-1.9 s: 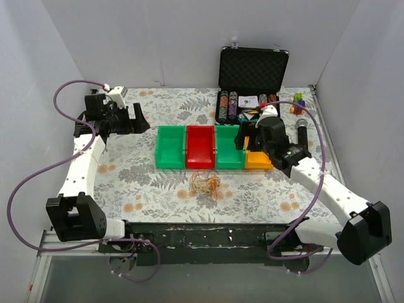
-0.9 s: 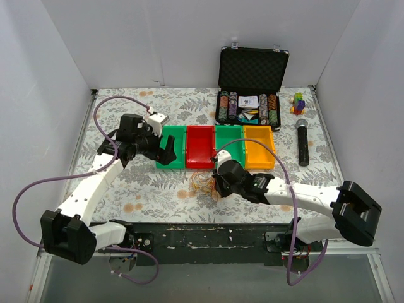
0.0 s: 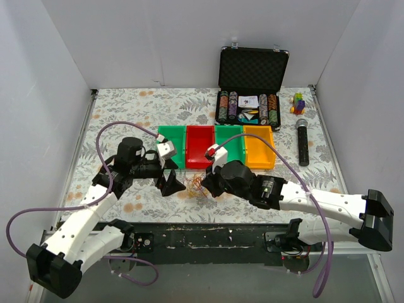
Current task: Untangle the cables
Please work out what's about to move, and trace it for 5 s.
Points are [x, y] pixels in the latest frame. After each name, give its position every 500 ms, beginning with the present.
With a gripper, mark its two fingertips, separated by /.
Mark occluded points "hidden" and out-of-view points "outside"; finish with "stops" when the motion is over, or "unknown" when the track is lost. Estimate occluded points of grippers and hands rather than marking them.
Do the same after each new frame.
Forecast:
red-orange cable: [196, 185] [189, 188] [186, 192] [186, 201] [188, 187] [187, 181] [184, 175] [180, 158] [181, 150] [181, 153] [178, 144]
yellow cable: [196, 187] [189, 191] [186, 196] [186, 206] [188, 193] [188, 190] [187, 195] [186, 189] [184, 182] [185, 188] [187, 196]
blue cable: [197, 188] [190, 192] [187, 196] [187, 206] [187, 198] [188, 197] [190, 203] [187, 196] [180, 187] [183, 194] [189, 201]
robot's left gripper: [178, 167]/[186, 187] [184, 167]/[189, 185] [188, 177]/[188, 187] [188, 185]/[188, 186] [190, 170]/[190, 171] [190, 159]/[190, 160] [185, 145]/[185, 147] [169, 105]/[170, 107] [180, 107]/[180, 109] [178, 113]/[178, 115] [168, 95]/[169, 98]
robot's right gripper: [201, 182]/[201, 182] [191, 183]/[191, 183] [187, 185]/[187, 185] [183, 188]/[195, 173] [197, 197]/[209, 183] [193, 189]/[203, 180] [206, 187]/[206, 187] [225, 194]/[225, 194] [198, 182]/[207, 175] [189, 188]/[194, 183] [198, 196]/[198, 196]

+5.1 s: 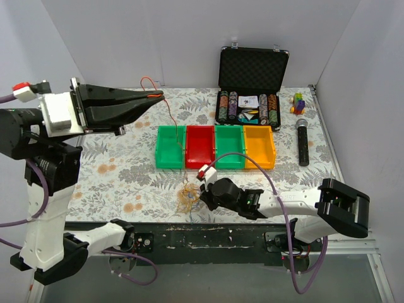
red-orange cable: [177, 140] [149, 118] [158, 122] [163, 117] [151, 117] [131, 97] [112, 88] [104, 82] [151, 52] [153, 67] [152, 61]
yellow cable: [187, 198] [188, 202] [188, 202] [186, 203] [185, 204] [191, 203] [207, 203] [217, 201] [219, 199] stops
blue cable: [191, 203] [195, 208] [194, 208] [193, 210] [191, 211] [196, 210] [211, 208] [221, 206] [222, 206] stops
robot's left gripper: [163, 91]/[164, 94] [108, 33]/[111, 36] [126, 46]/[128, 49] [132, 39]/[135, 41] [119, 40]/[122, 42] outside outside outside outside/[127, 1] outside outside
robot's right gripper: [200, 197]/[200, 197] [208, 202]/[208, 202] [202, 199]/[215, 187] [186, 210]/[199, 196] [185, 205]/[191, 199] [201, 203]/[201, 203] [229, 203]/[229, 203] [232, 203]/[232, 203] stops

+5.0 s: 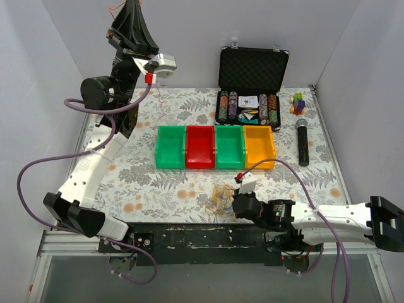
red-orange cable: [152, 61] [159, 54] [150, 48] [147, 72] [158, 73] [165, 103] [169, 128] [171, 141] [171, 144] [172, 146] [172, 148]
robot's left gripper: outside [130, 7]/[132, 8] outside [135, 5]/[137, 6] [131, 0]/[133, 1] [137, 42]/[138, 43] [148, 83]/[149, 84] [155, 109]/[156, 110] [128, 109]/[129, 110] [162, 124]/[163, 125] [173, 140]/[173, 141]

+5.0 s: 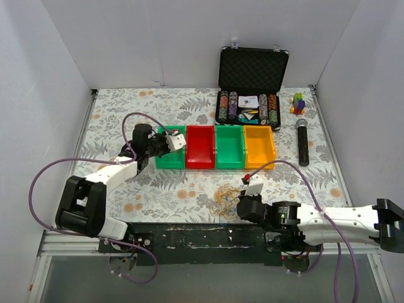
yellow cable: [225, 201] [225, 201] [225, 200] [221, 199] [216, 201] [214, 202] [210, 203] [209, 203] [210, 196] [210, 187] [209, 181]
blue cable: [227, 207] [227, 207] [227, 207] [223, 206] [218, 210] [217, 211] [215, 213] [214, 212] [212, 203] [210, 194] [209, 187]
robot's left gripper: [174, 141]/[174, 142] [173, 144]/[173, 145] [167, 122]/[178, 142] [202, 158]/[203, 183] [213, 180]/[212, 194] [210, 185]/[209, 201] [212, 187]/[212, 193] [210, 193]/[210, 196] [215, 181]/[215, 182] [212, 169]/[212, 170] [212, 161]/[213, 162]
robot's right gripper: [238, 205]/[238, 205] [239, 204]/[239, 204] [237, 204]/[237, 204] [230, 202]/[230, 202] [224, 202]/[224, 202] [222, 203]/[222, 203] [220, 204]/[220, 204] [219, 203]/[219, 203] [219, 203]/[219, 203] [225, 201]/[225, 201] [217, 196]/[231, 187]

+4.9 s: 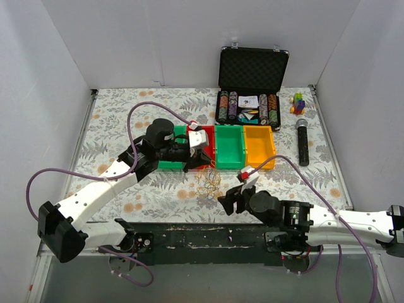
yellow cable: [209, 181] [210, 178] [208, 181] [213, 178] [224, 196] [226, 202] [227, 202] [228, 203] [228, 201] [223, 180] [216, 184]
blue cable: [209, 187] [210, 181] [208, 185] [214, 183] [226, 197] [227, 200] [228, 200] [228, 200] [229, 199] [223, 183] [216, 185]
robot's left gripper: [212, 161]/[212, 162] [213, 162]/[213, 164] [214, 165]/[214, 166] [212, 156]/[212, 158] [205, 119]/[206, 120] [203, 129]/[205, 135] [207, 172]/[210, 190] [220, 183]/[221, 199] [225, 184]/[225, 185] [222, 168]/[222, 170] [212, 171]/[212, 173]
robot's right gripper: [218, 198]/[232, 189] [213, 190]/[228, 179] [203, 181]/[214, 173] [212, 177]/[212, 177] [224, 196]/[224, 196] [226, 202]/[230, 200] [226, 201]/[228, 199] [226, 200]/[228, 199] [228, 200]/[231, 198] [230, 198]/[241, 193] [229, 187]/[240, 181]

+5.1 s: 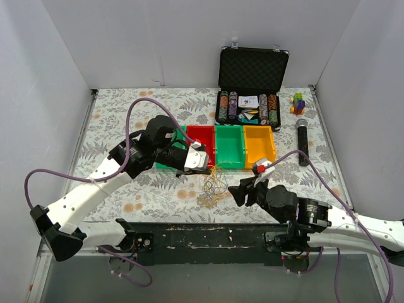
yellow cable: [215, 185] [211, 193] [211, 193] [216, 181] [217, 184] [219, 188] [213, 190] [204, 193] [193, 198] stops
blue cable: [215, 186] [211, 195] [212, 197] [217, 186] [219, 187] [223, 187] [221, 188] [216, 189] [205, 191] stops
robot's left gripper: [211, 173]/[211, 174] [213, 176]/[212, 177] [214, 174]/[214, 175] [217, 168]/[218, 169] [218, 167]/[219, 168] [198, 177]/[199, 178] [185, 185]/[186, 186] [178, 182]/[179, 184] [180, 185]/[180, 186] stops
robot's right gripper: [228, 187]/[239, 181] [216, 188]/[224, 182] [218, 184]/[226, 178] [215, 190]/[223, 182] [214, 189]/[217, 186] [226, 179]/[226, 179] [229, 180]/[229, 180] [226, 185]/[227, 184] [206, 205]/[216, 194] [204, 199]/[213, 191] [206, 189]/[215, 184]

